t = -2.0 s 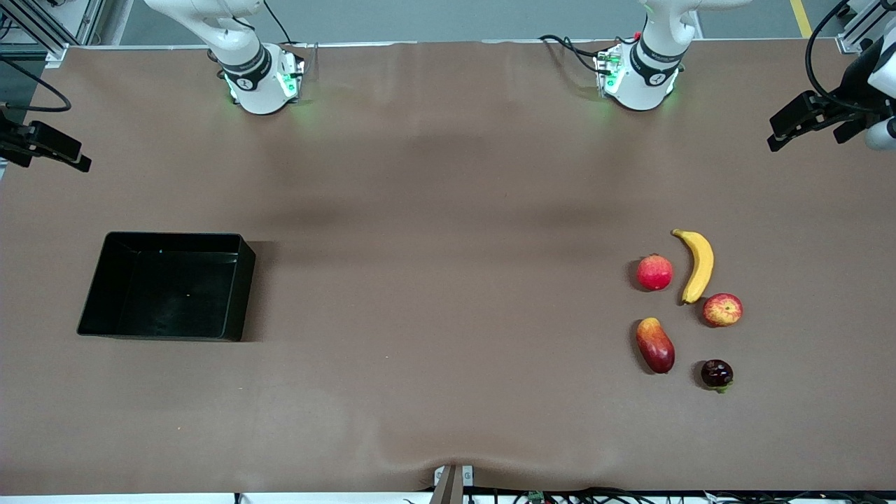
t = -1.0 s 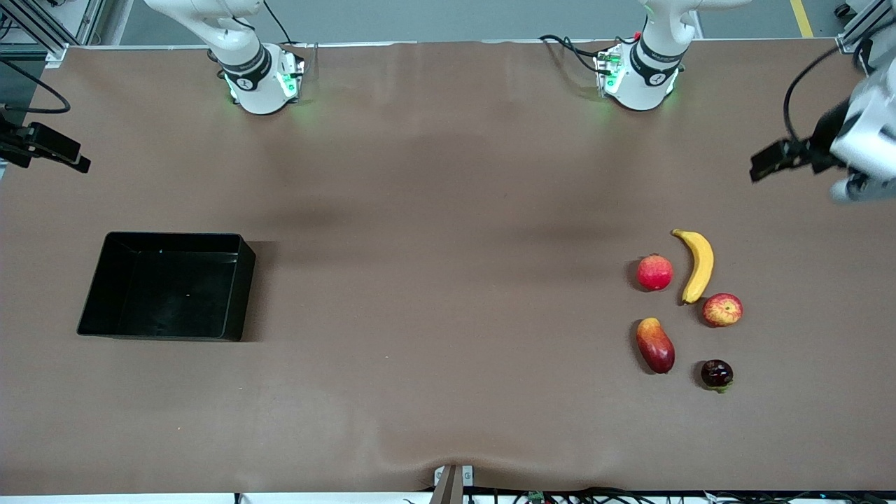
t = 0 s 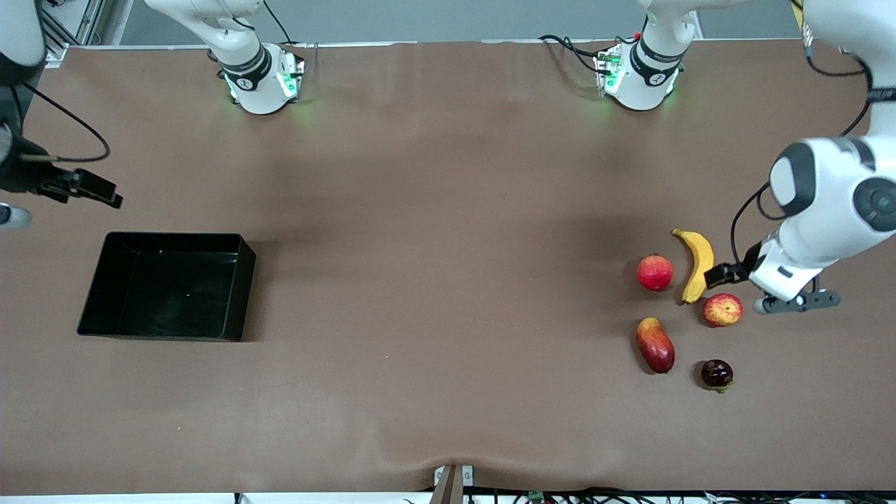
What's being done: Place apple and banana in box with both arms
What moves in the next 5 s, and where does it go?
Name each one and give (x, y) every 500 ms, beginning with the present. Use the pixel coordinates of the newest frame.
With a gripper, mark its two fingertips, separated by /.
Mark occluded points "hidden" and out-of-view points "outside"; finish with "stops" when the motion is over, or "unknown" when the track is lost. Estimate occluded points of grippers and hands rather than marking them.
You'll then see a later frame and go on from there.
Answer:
black box: (167, 286) (167, 286) (167, 286) (167, 286) (167, 286) (167, 286) (167, 286) (163, 280) (164, 272) (212, 266) (260, 266)
red-yellow apple: (722, 309) (722, 309) (722, 309) (724, 308) (732, 292) (741, 264) (750, 238) (752, 235) (752, 234) (749, 224) (751, 224)
robot's left gripper: (710, 285)/(752, 280) (706, 307)/(745, 302) (710, 315)/(747, 309) (712, 313)/(742, 309) (724, 294)/(755, 291) (730, 261)/(763, 257) (734, 241)/(769, 237) (737, 240)/(772, 235) (734, 237)/(770, 233) (731, 227)/(767, 223) (733, 228)/(769, 224)
robot's right gripper: (67, 197)/(116, 202) (93, 233)/(136, 239) (93, 257)/(133, 261) (79, 276)/(119, 275) (72, 285)/(110, 280) (85, 287)/(120, 283) (100, 288)/(115, 286) (108, 287)/(109, 287) (94, 286)/(96, 285) (142, 283)/(144, 283) (186, 280)/(188, 280)

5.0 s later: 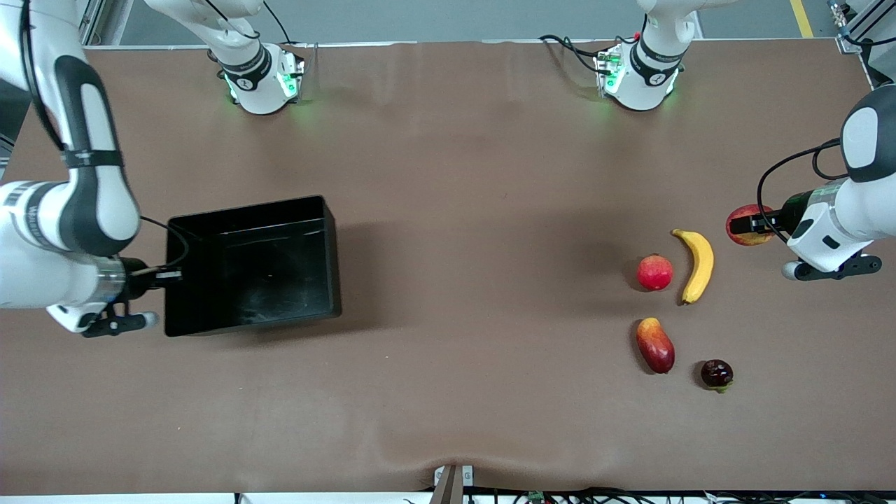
black box: (253, 266) (339, 265) (417, 263) (451, 260) (484, 258) (504, 256) stops
red-yellow apple: (750, 224) (752, 225) (751, 225) (738, 225) (724, 225) (708, 226) (684, 230) (641, 236) (584, 241) (554, 250) (543, 257)
robot's left gripper: (733, 228)/(769, 224) (733, 228)/(769, 223) (735, 229)/(772, 224) (730, 230)/(766, 224) (706, 231)/(740, 223) (694, 231)/(728, 223) (671, 237)/(703, 226) (632, 241)/(663, 228) (566, 247)/(594, 230) (539, 259)/(565, 243) (529, 267)/(552, 251)
robot's right gripper: (182, 280)/(184, 280) (277, 269)/(279, 269) (350, 261)/(351, 261) (425, 239)/(427, 239) (437, 246)/(441, 247) (428, 247)/(459, 249) (342, 262)/(384, 260) (249, 236)/(291, 237) (129, 213)/(175, 215) (63, 171)/(115, 176) (52, 166)/(105, 172)

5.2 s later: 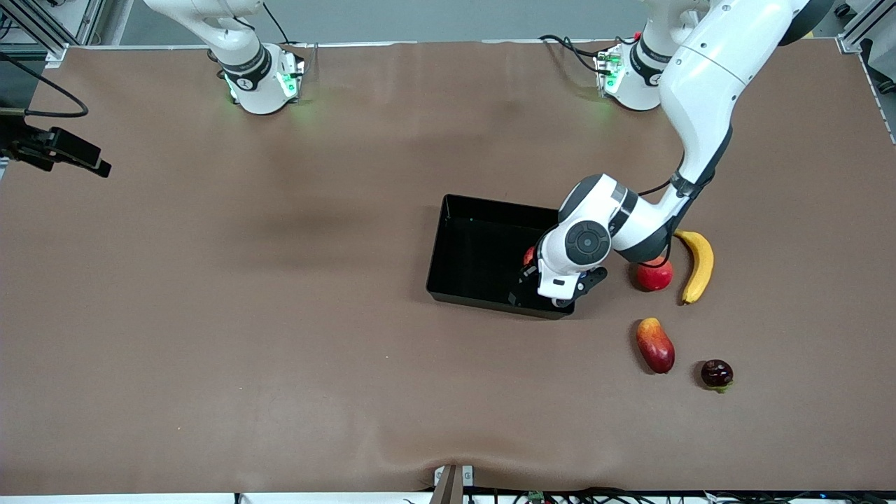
yellow banana: (699, 265) (699, 265) (699, 265) (699, 265) (699, 265) (698, 265) (705, 265) (696, 262) (639, 254) (546, 246) (501, 254)
robot's left gripper: (528, 269)/(550, 252) (535, 283)/(565, 260) (625, 284)/(663, 264) (695, 287)/(734, 275) (691, 273)/(726, 267) (682, 267)/(716, 264) (695, 265)/(710, 265) (713, 257)/(729, 256) (639, 250)/(655, 247) (541, 241)/(557, 236) (497, 250)/(511, 245)

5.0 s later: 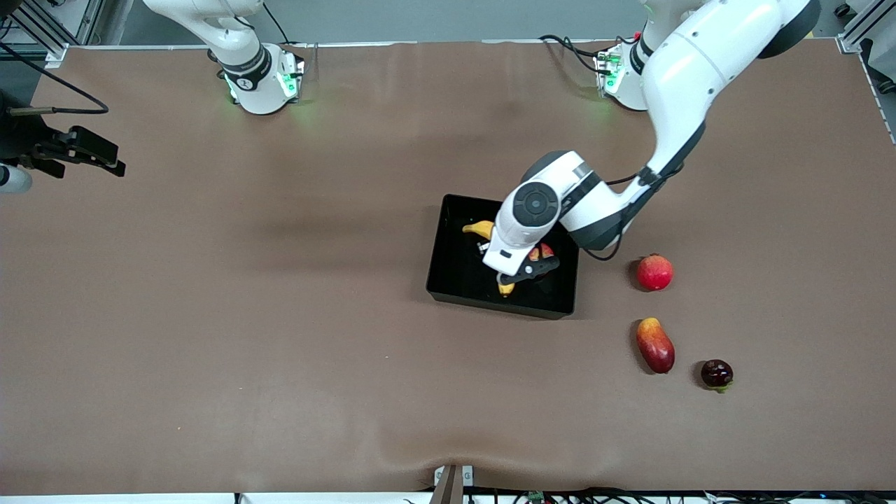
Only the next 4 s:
robot's left gripper: (495, 250)/(509, 245) (482, 255)/(496, 250) (481, 269)/(509, 262) (563, 307)/(605, 300) (682, 291)/(729, 282) (745, 261)/(800, 249) (750, 235)/(809, 222) (756, 220)/(815, 208) (762, 178)/(822, 168)

